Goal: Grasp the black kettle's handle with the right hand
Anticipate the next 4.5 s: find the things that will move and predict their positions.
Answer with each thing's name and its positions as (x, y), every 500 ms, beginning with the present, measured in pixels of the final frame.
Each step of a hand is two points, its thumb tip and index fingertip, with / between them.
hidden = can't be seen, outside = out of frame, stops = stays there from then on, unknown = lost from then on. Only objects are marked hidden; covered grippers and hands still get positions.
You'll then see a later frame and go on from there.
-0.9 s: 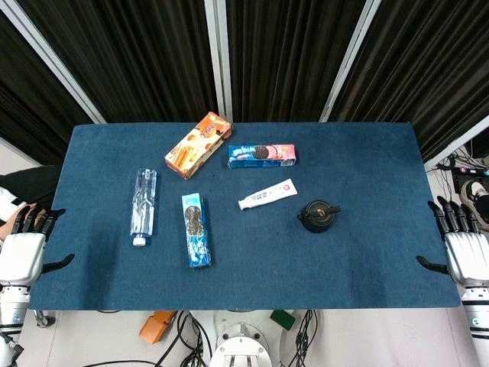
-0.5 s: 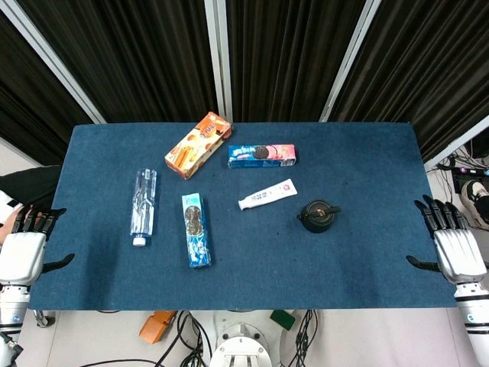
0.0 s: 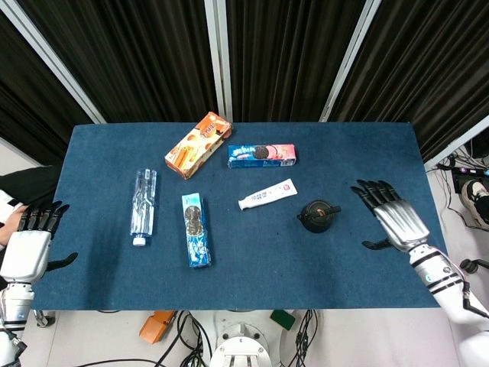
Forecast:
black kettle: (318, 216) (318, 216) (318, 216) (318, 216) (317, 216) (316, 222) (322, 222) (329, 224) (327, 224) (321, 223)
right robot hand: (363, 243)/(351, 187) (332, 238)/(314, 199) (327, 239)/(320, 209) (326, 240)/(321, 213) (322, 242)/(319, 218) (316, 234)/(322, 219) (319, 234)/(325, 218) (328, 235)/(331, 219) (326, 236)/(327, 221) (319, 235)/(318, 222)

